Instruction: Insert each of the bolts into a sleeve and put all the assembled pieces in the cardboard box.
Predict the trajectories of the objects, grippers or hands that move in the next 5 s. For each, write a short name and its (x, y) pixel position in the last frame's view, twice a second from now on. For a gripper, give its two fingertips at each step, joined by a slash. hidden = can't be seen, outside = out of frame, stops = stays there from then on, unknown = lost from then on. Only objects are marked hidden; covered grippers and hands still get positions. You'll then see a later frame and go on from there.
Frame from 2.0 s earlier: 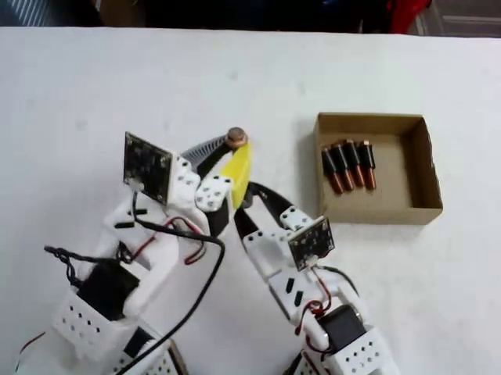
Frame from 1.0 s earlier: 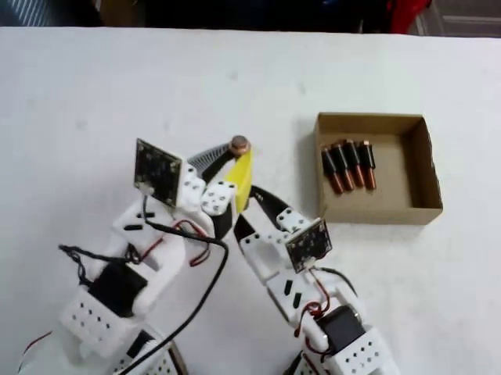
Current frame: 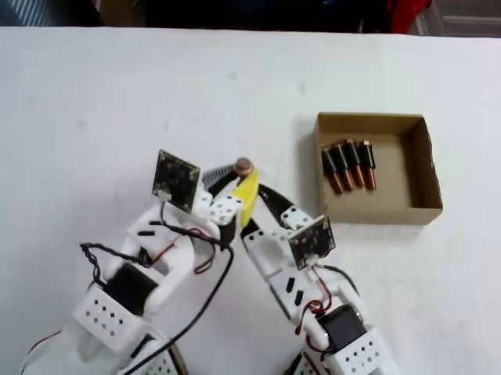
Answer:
copper bolt: (244, 175) (245, 186) (245, 194) (245, 197) (245, 199) (247, 199) (254, 199) (262, 198) (277, 195) (305, 196) (360, 184)
black sleeve: (245, 198) (245, 198) (245, 199) (245, 201) (245, 202) (247, 202) (254, 201) (262, 200) (277, 197) (305, 197) (360, 185)
left gripper: (236, 166)/(255, 171) (216, 150)/(258, 162) (175, 138)/(211, 149) (123, 152)/(130, 154) (104, 187)/(109, 189) (93, 205)/(97, 206) (110, 220)/(115, 220) (123, 234)/(127, 235) (122, 244)/(127, 245) (132, 245)/(137, 246) (128, 245)/(132, 246)
right gripper: (235, 193)/(251, 184) (234, 193)/(251, 185) (234, 194)/(252, 187) (234, 196)/(252, 188) (234, 197)/(253, 190) (236, 198)/(254, 190) (243, 197)/(262, 190) (251, 195)/(270, 189) (266, 192)/(285, 187) (295, 193)/(314, 189) (350, 180)/(371, 179)

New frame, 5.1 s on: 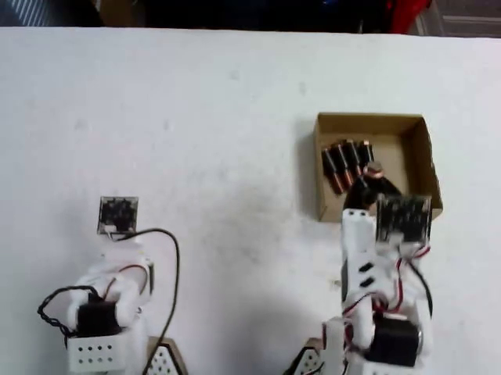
copper bolt: (371, 182) (388, 152) (389, 159) (388, 162) stops
black sleeve: (371, 182) (389, 148) (390, 152) (388, 155) stops
right gripper: (361, 177)/(382, 177) (380, 145)/(398, 146) (380, 150)/(399, 152) (379, 153)/(398, 156) (382, 144)/(402, 147) (393, 116)/(413, 120) (403, 88)/(424, 92) (431, 52)/(450, 56) (470, 12)/(485, 14) (496, 19)/(499, 23) (494, 24)/(497, 29)

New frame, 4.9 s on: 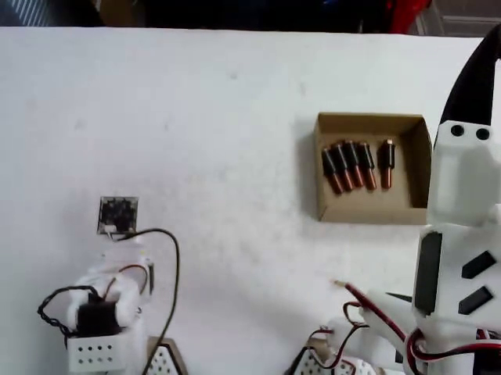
right gripper: (499, 25)/(499, 31) (470, 18)/(483, 19) (418, 44)/(429, 45) (374, 69)/(384, 67) (395, 72)/(404, 72) (374, 120)/(382, 119) (354, 168)/(361, 167) (341, 194)/(347, 193) (332, 205)/(338, 204) (324, 217)/(329, 215) (318, 230)/(324, 228)

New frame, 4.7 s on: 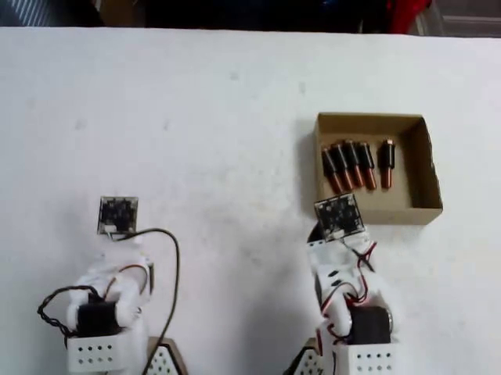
left gripper: (127, 245)/(132, 246) (127, 245)/(132, 246) (132, 245)/(137, 246) (138, 246)/(143, 247) stops
right gripper: (320, 221)/(326, 220) (317, 235)/(323, 234) (316, 252)/(322, 249) (326, 254)/(332, 253) (336, 257)/(342, 256) (341, 259)/(346, 258) stops

